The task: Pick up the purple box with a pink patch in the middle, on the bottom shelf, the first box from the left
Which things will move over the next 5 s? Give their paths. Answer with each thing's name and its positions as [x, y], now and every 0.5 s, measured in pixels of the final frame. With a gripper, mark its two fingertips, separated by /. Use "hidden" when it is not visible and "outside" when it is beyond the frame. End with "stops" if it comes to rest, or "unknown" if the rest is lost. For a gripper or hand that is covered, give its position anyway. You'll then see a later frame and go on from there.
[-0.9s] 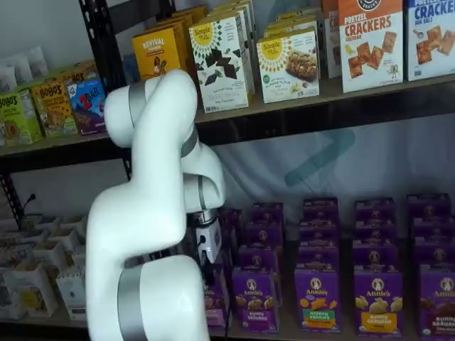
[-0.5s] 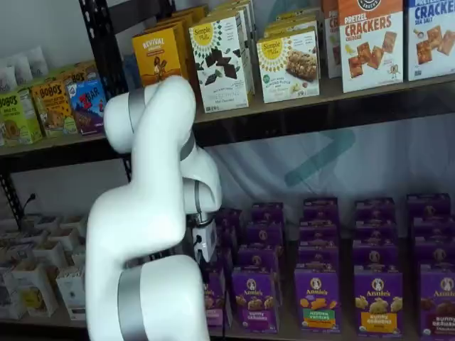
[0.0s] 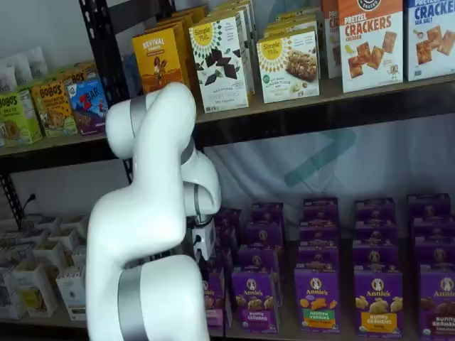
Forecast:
gripper: [205, 277]/[212, 256] [208, 281]/[215, 261] [210, 288]/[217, 267] [210, 292]/[217, 272] [211, 294]/[218, 273] [211, 294]/[218, 275] [213, 293]/[218, 278] [213, 292]/[217, 280] stops

